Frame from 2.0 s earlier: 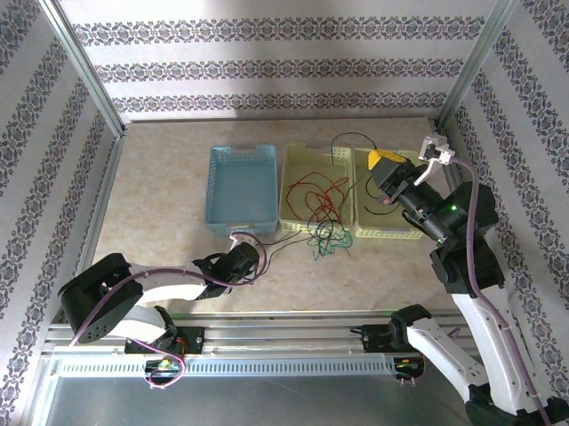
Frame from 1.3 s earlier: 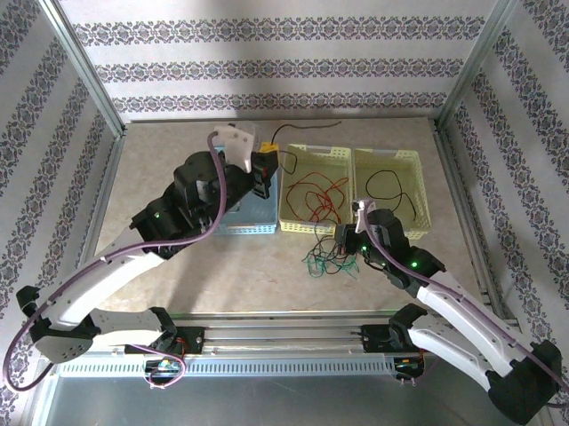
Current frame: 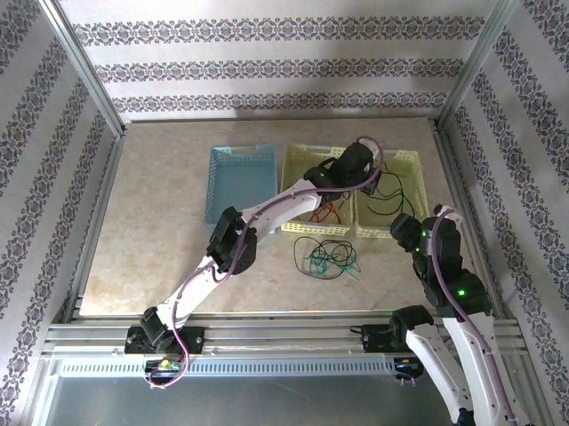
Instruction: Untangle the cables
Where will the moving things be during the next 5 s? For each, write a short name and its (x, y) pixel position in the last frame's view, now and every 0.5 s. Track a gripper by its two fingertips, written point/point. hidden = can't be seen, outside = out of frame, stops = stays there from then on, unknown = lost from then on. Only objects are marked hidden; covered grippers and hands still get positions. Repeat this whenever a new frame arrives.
black cable: (383, 182) (384, 195) stops
robot's left gripper: (374, 173)/(374, 173) (363, 175)/(380, 182) (317, 183)/(338, 195) (310, 245)/(327, 261) (312, 250)/(327, 265) (315, 256)/(317, 258) (305, 259)/(305, 259) (302, 261)/(302, 262) (300, 261)/(300, 261) (300, 265)/(300, 265) (301, 266)/(301, 266)
robot's right gripper: (402, 217)/(423, 230) (390, 218)/(410, 228) (343, 250)/(361, 252) (350, 248)/(361, 251) (349, 247)/(356, 249) (361, 241)/(361, 241) (397, 227)/(397, 227) (327, 248)/(340, 248) (319, 255)/(334, 253) (318, 246)/(332, 246) (320, 243)/(324, 243)

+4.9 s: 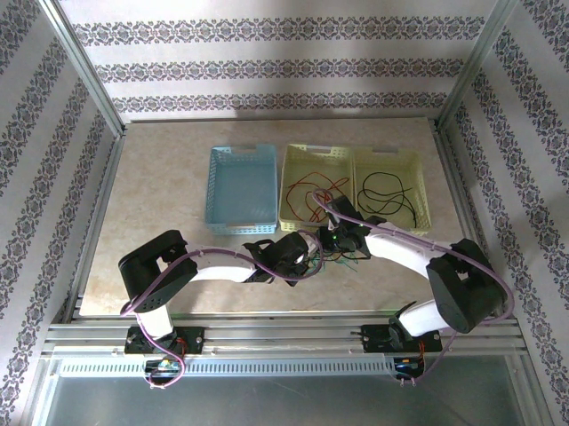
black cable: (332, 250) (332, 248) (377, 199) (392, 187) (389, 194) stops
black cable: (314, 255) (314, 255) (311, 254) (310, 254) (306, 256) (300, 259) (298, 261) (298, 254) (291, 223) (271, 196) (318, 140)
green cable: (338, 260) (338, 259) (338, 260) (338, 260) (337, 260) (335, 261) (334, 261) (328, 263) (326, 264) (329, 261) (341, 261)
green cable: (314, 258) (314, 258) (314, 258) (314, 258) (312, 259) (308, 261) (307, 261) (302, 261) (303, 260) (307, 257) (313, 254)
green cable: (311, 258) (311, 258) (311, 260) (311, 261) (309, 261) (304, 261) (303, 261) (299, 259) (299, 257) (304, 255) (308, 254)
robot's left gripper: (300, 266)/(301, 266) (300, 267)/(300, 267) (299, 266)/(301, 268) (299, 265)/(303, 269) (295, 253)/(300, 258) (276, 247)/(282, 251) (277, 255)/(280, 256) (283, 245)/(283, 245) (280, 195)/(280, 195) (255, 144)/(255, 144) (288, 101)/(288, 101)
robot's right gripper: (318, 243)/(326, 243) (323, 238)/(323, 238) (362, 183)/(362, 183) (409, 153)/(409, 153) (384, 179)/(398, 188) (317, 234)/(331, 232) (317, 239)/(331, 237) (313, 265)/(328, 261) (314, 267)/(330, 264) (316, 265)/(331, 263) (327, 241)/(347, 241)

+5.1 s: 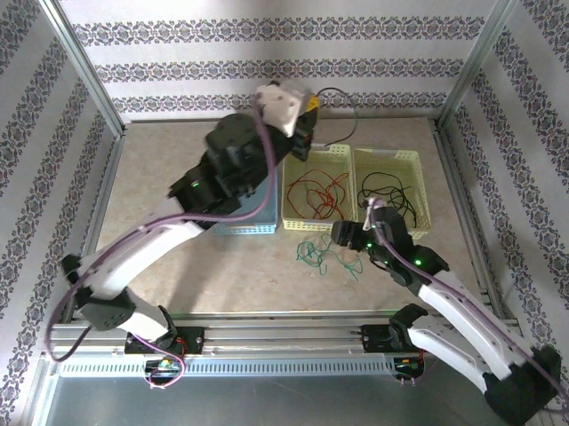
black cable: (332, 127) (390, 146) (383, 195) (385, 200) stops
robot's left gripper: (312, 99)/(312, 99) (381, 98)/(381, 98) (365, 181)/(366, 181) (359, 168)/(379, 178) (311, 233)/(330, 247) (318, 237)/(334, 251) (322, 241)/(332, 251) (326, 242)/(328, 243) (318, 241)/(318, 241) (312, 243)/(312, 243) (308, 242)/(308, 242)
robot's right gripper: (335, 226)/(357, 228) (392, 214)/(414, 225) (385, 233)/(406, 244) (367, 238)/(387, 246) (343, 258)/(362, 261) (346, 262)/(363, 264) (349, 266)/(362, 267) (353, 269)/(358, 270) (355, 269)/(358, 270) (346, 272)/(358, 274) (355, 276)/(355, 276)

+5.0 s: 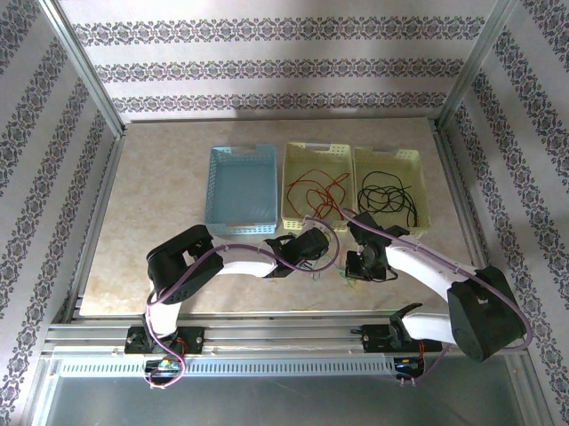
green cable: (340, 268) (345, 251) (356, 252) (356, 247) (318, 223) (280, 198) (248, 186) (242, 190) stops
green cable: (312, 260) (305, 259) (299, 263) (292, 263) (293, 267) (294, 270) (294, 272) (294, 272) (294, 269) (292, 263) (290, 258)
green cable: hidden hidden (294, 262) (288, 261) (289, 261) (290, 260) (290, 260) (290, 260) (290, 258) (290, 253) (290, 248)
robot's left gripper: (308, 242)/(308, 242) (297, 243)/(297, 243) (290, 247)/(290, 247) (288, 253)/(288, 253) (280, 253)/(281, 253) (260, 223)/(277, 227) (198, 223)/(219, 217) (257, 237)/(277, 245) (285, 257)/(296, 265) (295, 257)/(295, 257) (294, 242)/(294, 242)
robot's right gripper: (355, 276)/(355, 276) (380, 262)/(380, 262) (403, 259)/(403, 259) (419, 260)/(419, 260) (434, 243)/(434, 243) (333, 202)/(333, 202) (264, 181)/(279, 179) (305, 202)/(323, 201) (326, 228)/(344, 229) (317, 240)/(334, 239) (296, 260)/(310, 256)

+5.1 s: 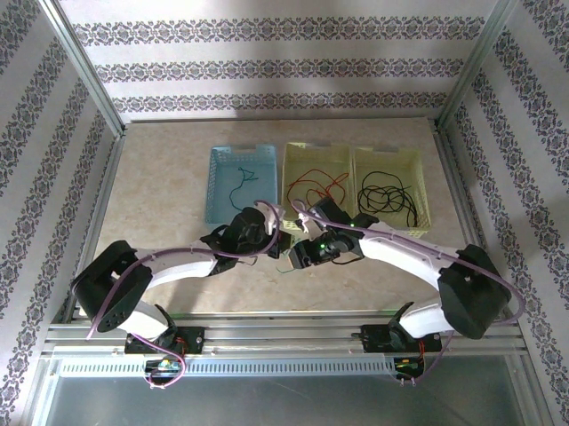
green cable: (290, 256) (293, 254) (296, 252) (306, 244) (338, 217) (334, 200) (288, 191) (242, 181) (233, 179) stops
green cable: (290, 247) (290, 244) (291, 242) (286, 237) (261, 223) (246, 215) (247, 213) (247, 212) (264, 217) (271, 218) (268, 215)
robot's left gripper: (291, 238)/(291, 238) (293, 232)/(293, 232) (290, 232)/(290, 232) (289, 233)/(289, 233) (258, 221)/(258, 221) (240, 216)/(240, 216) (217, 218)/(217, 218) (227, 218)/(227, 218) (261, 212)/(261, 212) (271, 212)/(271, 212) (263, 209)/(263, 209)
robot's right gripper: (293, 262)/(307, 258) (296, 249)/(307, 247) (309, 236)/(319, 235) (306, 250)/(310, 249) (368, 225)/(368, 225) (337, 204)/(337, 204) (250, 169)/(260, 170) (254, 167)/(269, 167) (266, 205)/(279, 200) (274, 210)/(279, 209) (296, 208)/(296, 208)

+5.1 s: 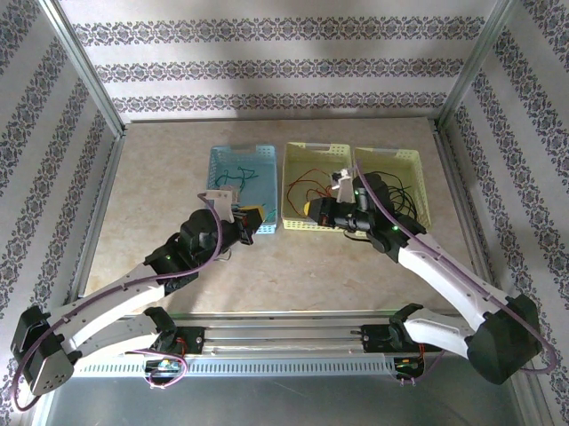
green cable: (267, 214) (270, 216) (271, 217) (274, 212) (278, 210) (282, 213) (283, 210) (268, 210) (248, 212) (243, 212) (243, 212)
robot's left gripper: (261, 209)/(261, 209) (266, 211)/(266, 211) (268, 211)/(268, 211) (262, 208)/(271, 210) (247, 209)/(264, 212) (265, 215)/(275, 218) (264, 216)/(264, 216) (237, 201)/(237, 201) (215, 183)/(242, 176) (149, 215)/(183, 202) (140, 230)/(170, 220)
robot's right gripper: (304, 209)/(304, 209) (281, 215)/(289, 215) (273, 216)/(280, 217) (281, 212)/(282, 213) (299, 209)/(299, 209) (297, 213)/(297, 213) (316, 206)/(316, 206) (318, 199)/(332, 204) (340, 203)/(354, 210) (379, 213)/(411, 222) (388, 210)/(421, 218)

